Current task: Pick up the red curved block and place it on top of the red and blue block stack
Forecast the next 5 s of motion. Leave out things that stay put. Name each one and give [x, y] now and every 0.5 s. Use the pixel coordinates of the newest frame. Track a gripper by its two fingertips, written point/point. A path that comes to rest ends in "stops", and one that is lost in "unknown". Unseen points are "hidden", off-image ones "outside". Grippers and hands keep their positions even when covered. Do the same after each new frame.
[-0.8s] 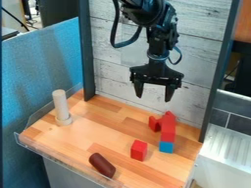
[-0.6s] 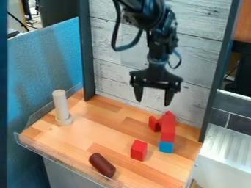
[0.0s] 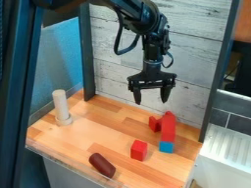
red curved block: [162, 122] [162, 122] [162, 122] [162, 122] [162, 122] [162, 122] [162, 122] [163, 125] [165, 121] [167, 115] [169, 109]
black robot gripper: [138, 104]/[164, 103] [135, 110]/[158, 105] [136, 115]/[158, 109] [138, 120]/[159, 113] [141, 122]/[161, 115] [144, 127]/[164, 120] [147, 130]/[161, 126] [150, 128]/[160, 126] [153, 124]/[161, 122] [155, 119]/[164, 117] [157, 114]/[166, 111]

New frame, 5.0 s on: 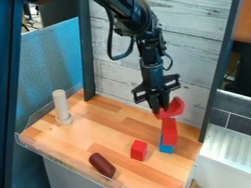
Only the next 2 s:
red curved block: [169, 109] [169, 115] [170, 118] [171, 119] [171, 120]
black robot gripper: [157, 114]/[166, 111] [156, 119]/[166, 117] [157, 121]/[166, 119] [158, 123]/[167, 120] [159, 124]/[168, 121]

